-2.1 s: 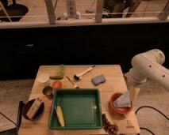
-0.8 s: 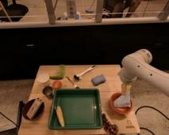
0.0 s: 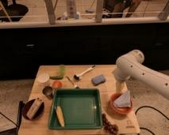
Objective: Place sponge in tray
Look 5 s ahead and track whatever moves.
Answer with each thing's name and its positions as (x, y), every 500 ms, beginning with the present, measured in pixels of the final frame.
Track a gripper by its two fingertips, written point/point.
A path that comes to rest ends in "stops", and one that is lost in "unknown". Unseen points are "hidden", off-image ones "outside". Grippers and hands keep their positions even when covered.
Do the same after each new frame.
robot's right gripper: (119, 93)/(114, 75) (117, 91)/(112, 74) (116, 89)/(110, 73) (115, 87)/(109, 71) (115, 86)/(108, 70) (115, 85)/(108, 69) (114, 84)/(106, 70) (112, 85)/(104, 71) (110, 85)/(102, 72) (109, 86)/(101, 73) (108, 88)/(100, 75)

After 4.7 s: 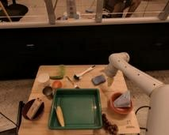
robot's right gripper: (109, 87)/(101, 74) (108, 88)/(100, 75) (108, 89)/(101, 76) (108, 90)/(101, 77) (109, 90)/(101, 77) (109, 90)/(101, 78) (109, 91)/(101, 78) (109, 90)/(100, 77) (108, 88)/(99, 77) (105, 87)/(98, 79) (101, 84)/(100, 83)

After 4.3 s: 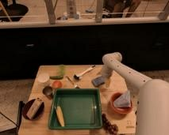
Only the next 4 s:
blue-gray sponge: (99, 81) (99, 82) (100, 82) (101, 83) (101, 83) (102, 83) (102, 84) stops
robot's right gripper: (106, 87)/(98, 77) (102, 86)/(99, 82) (101, 84)/(101, 83) (101, 85)/(101, 84) (103, 83)/(102, 82) (105, 80)/(104, 80) (106, 80)/(105, 79) (107, 82)/(106, 81) (105, 84)/(104, 84)

